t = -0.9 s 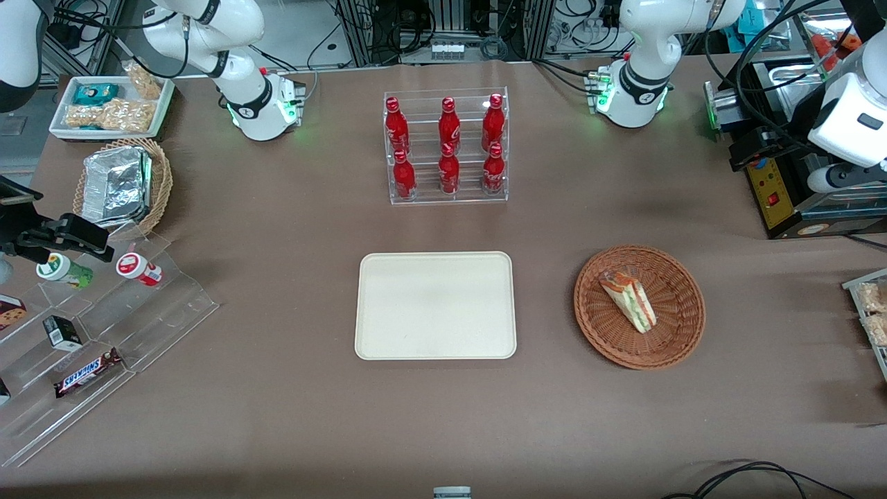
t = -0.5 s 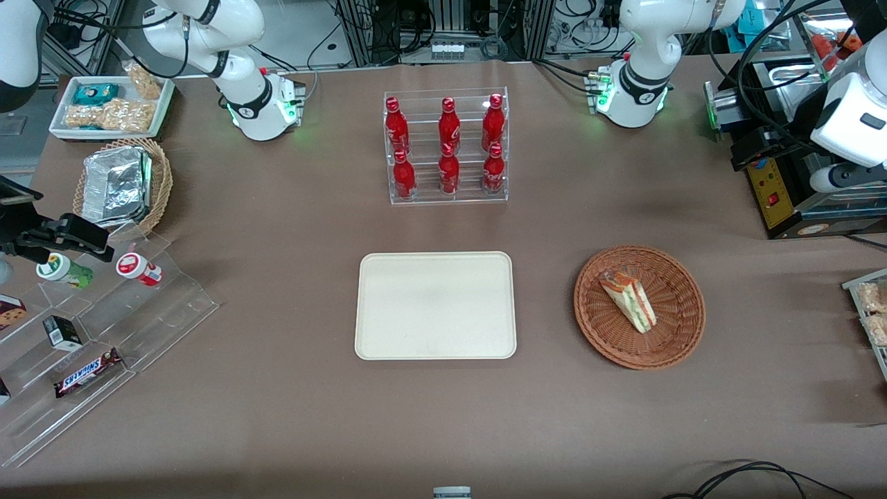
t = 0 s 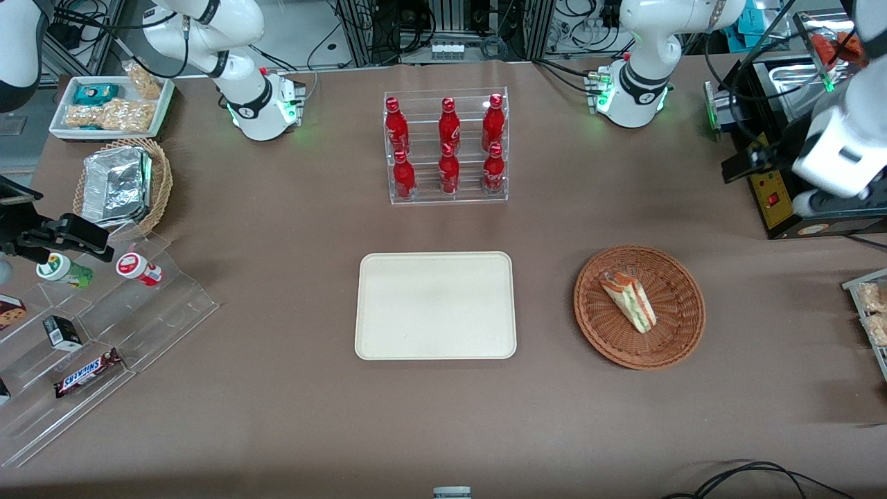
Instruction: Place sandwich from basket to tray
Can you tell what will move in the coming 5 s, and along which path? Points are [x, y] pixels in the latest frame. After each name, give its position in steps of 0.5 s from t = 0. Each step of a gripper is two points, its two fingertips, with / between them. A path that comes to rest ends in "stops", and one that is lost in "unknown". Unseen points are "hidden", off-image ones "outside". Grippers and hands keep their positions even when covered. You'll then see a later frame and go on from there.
wrapped triangular sandwich: [629, 301] [629, 301] [629, 301] [629, 301] [626, 300] [620, 298] [591, 289] hidden hidden [470, 295] [459, 293]
gripper: [727, 177]/[783, 165] [695, 239]/[743, 226] [665, 299]/[697, 275] [641, 320]/[667, 294] [624, 307]/[648, 284] [617, 303]/[626, 293] [591, 287]/[598, 281] [531, 284]/[536, 279] [504, 284]/[511, 281] [462, 287]/[468, 287] [438, 285]/[455, 285]

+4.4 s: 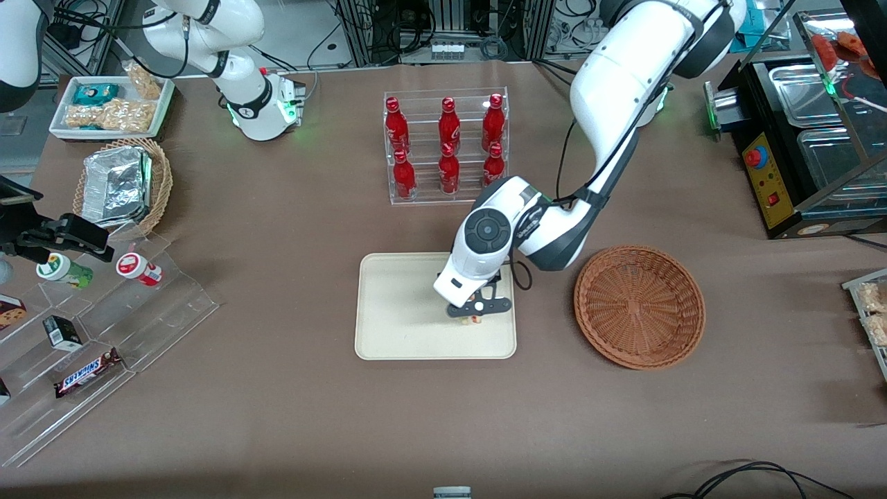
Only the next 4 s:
wrapped triangular sandwich: [471, 295] [461, 294] [450, 292] stops
gripper: [464, 288]/[471, 287] [443, 286]/[455, 287] [427, 287]/[459, 286] [469, 275]/[512, 267] [632, 237]/[679, 232] [732, 225]/[773, 220] [740, 217]/[786, 213] [722, 153]/[779, 144] [734, 148]/[793, 138]

